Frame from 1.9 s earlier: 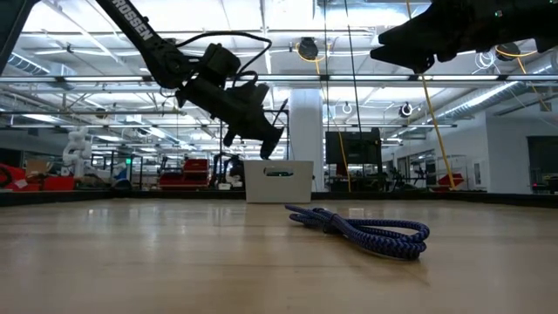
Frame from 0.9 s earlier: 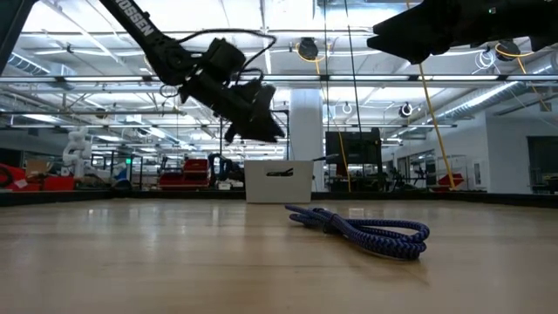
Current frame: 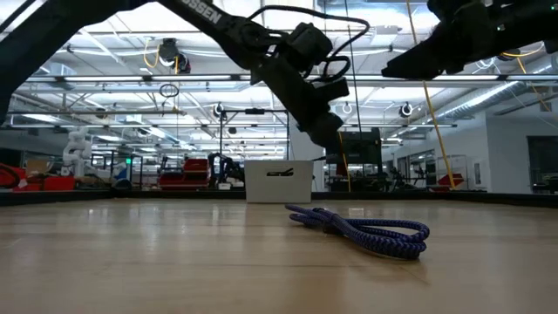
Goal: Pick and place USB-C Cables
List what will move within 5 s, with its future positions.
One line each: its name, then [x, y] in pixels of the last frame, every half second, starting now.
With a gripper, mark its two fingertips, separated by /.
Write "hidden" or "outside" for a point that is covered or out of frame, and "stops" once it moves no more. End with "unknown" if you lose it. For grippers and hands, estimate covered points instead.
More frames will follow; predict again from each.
robot's left gripper: [336, 145]/[342, 152] [328, 160]/[332, 163] [336, 155]/[337, 155] [313, 146]/[314, 146] [288, 159]/[292, 159] [291, 167]/[295, 168] [283, 169]/[296, 170] [286, 136]/[297, 136] [310, 135]/[311, 136] [318, 138]/[322, 140] [313, 145]/[323, 147]
robot's right gripper: [386, 61]/[382, 70] [396, 53]/[391, 64] stops

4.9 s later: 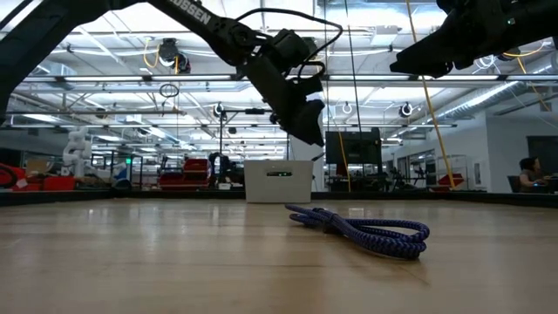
white plastic bin: [278, 181] [278, 181] [278, 181] [278, 181] [278, 181] [270, 181] [263, 181] stops
robot's left gripper: [314, 142]/[323, 145] [314, 147]/[323, 150] [316, 157]/[322, 157] [321, 157]/[322, 157] [298, 153]/[300, 153] [273, 173]/[276, 173] [268, 186]/[273, 185] [268, 185]/[276, 184] [269, 177]/[279, 175] [271, 136]/[281, 133] [241, 150]/[242, 151]
robot's right gripper: [396, 53]/[392, 65] [393, 59]/[392, 69] [390, 66]/[391, 74] [389, 67]/[389, 75] [390, 70]/[390, 77] [390, 71]/[391, 78] [390, 71]/[391, 78] [390, 71]/[391, 78] [391, 72]/[391, 79] [391, 73]/[391, 80] [395, 76]/[394, 84]

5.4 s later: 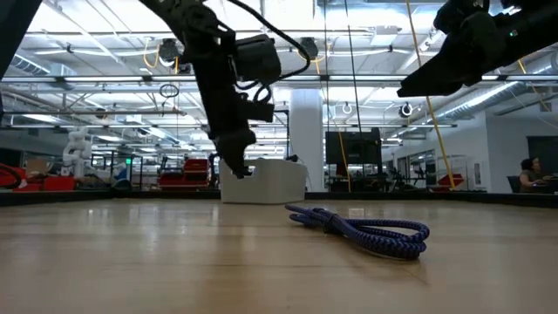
blue braided USB-C cable: [361, 232] [361, 232] [361, 232] [361, 232] [361, 232] [361, 232] [361, 232] [361, 232] [371, 227] [379, 221] [379, 217]
white plastic bin: [262, 181] [269, 181] [276, 181] stops
robot's left gripper: [240, 174]/[241, 177] [274, 165]/[276, 167] [290, 144]/[292, 145] [277, 88]/[277, 87] [260, 90]/[260, 87] [255, 72]/[255, 68] [259, 50]/[259, 43] [260, 45]/[260, 39] [260, 46]/[259, 40] [264, 52]/[263, 48] [265, 60]/[264, 56]
robot's right gripper: [401, 80]/[399, 90] [402, 83]/[400, 92] [401, 81]/[400, 92] [380, 72]/[382, 93] [352, 68]/[355, 97] [334, 108]/[346, 139] [328, 168]/[348, 184] [304, 167]/[328, 178] [323, 215]/[339, 207] [327, 218]/[333, 209] [370, 211]/[372, 204]

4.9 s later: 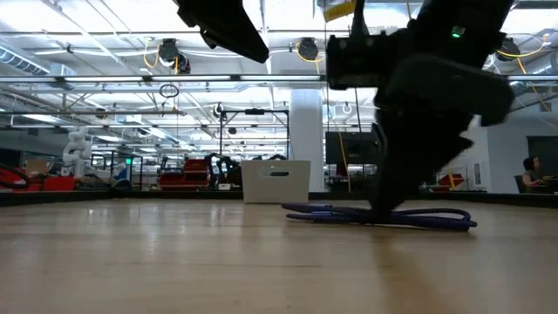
blue braided USB-C cable: [379, 217] [379, 217] [368, 194] [357, 171] [341, 127] [321, 71] [304, 25] [300, 24] [320, 22] [316, 19] [296, 37]
robot's left gripper: [265, 59]/[264, 56] [266, 60]/[265, 56] [267, 61]/[266, 57] [262, 55]/[261, 52] [238, 33]/[237, 29] [216, 25]/[214, 21] [204, 21]/[203, 17] [199, 21]/[198, 16] [202, 15]/[201, 10] [202, 15]/[201, 11] [205, 9]/[204, 4]
robot's right gripper: [360, 206]/[364, 198] [382, 227]/[378, 215] [381, 231]/[379, 225] [363, 200]/[362, 200] [345, 95]/[345, 96] [334, 52]/[334, 52] [305, 21]/[305, 22] [300, 26]/[300, 27] [325, 26]/[325, 27] [320, 23]/[321, 24] [293, 24]/[293, 25]

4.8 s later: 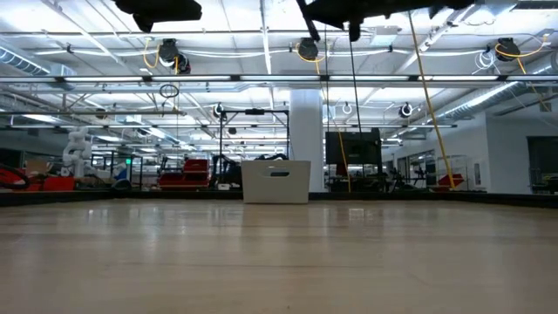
blue braided USB-C cable: [306, 13] [281, 72] [278, 128] [289, 152] hidden hidden hidden hidden hidden hidden hidden
robot's left gripper: [202, 16]/[202, 11] [207, 2]/outside [207, 0]/outside outside outside outside outside outside [211, 34]/[210, 32] [211, 55]/[211, 54] [205, 75]/[205, 75]
robot's right gripper: [305, 12]/[305, 13] [281, 72]/[281, 73] [277, 130]/[278, 131] [286, 152]/[286, 153] [291, 163]/[295, 166] [284, 131]/[291, 136] [318, 41]/[319, 50] [381, 45]/[380, 46] [413, 76]/[413, 76] [429, 92]/[429, 92] [436, 79]/[436, 79]

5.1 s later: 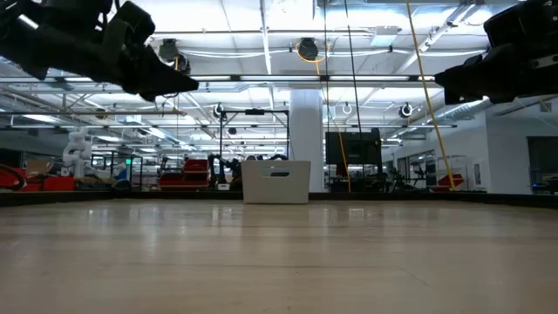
robot's left gripper: [200, 83]/[200, 83] [175, 91]/[175, 91] [166, 86]/[166, 86] [166, 86]/[166, 85] [166, 85]/[166, 85] [163, 85]/[163, 85] [150, 74]/[150, 74] [133, 75]/[133, 75] [134, 84]/[133, 83] [130, 73]/[130, 73] [131, 74]/[128, 73]
robot's right gripper: [436, 78]/[436, 78] [440, 68]/[440, 68] [444, 64]/[444, 64] [440, 76]/[440, 76] [442, 84]/[442, 84] stops

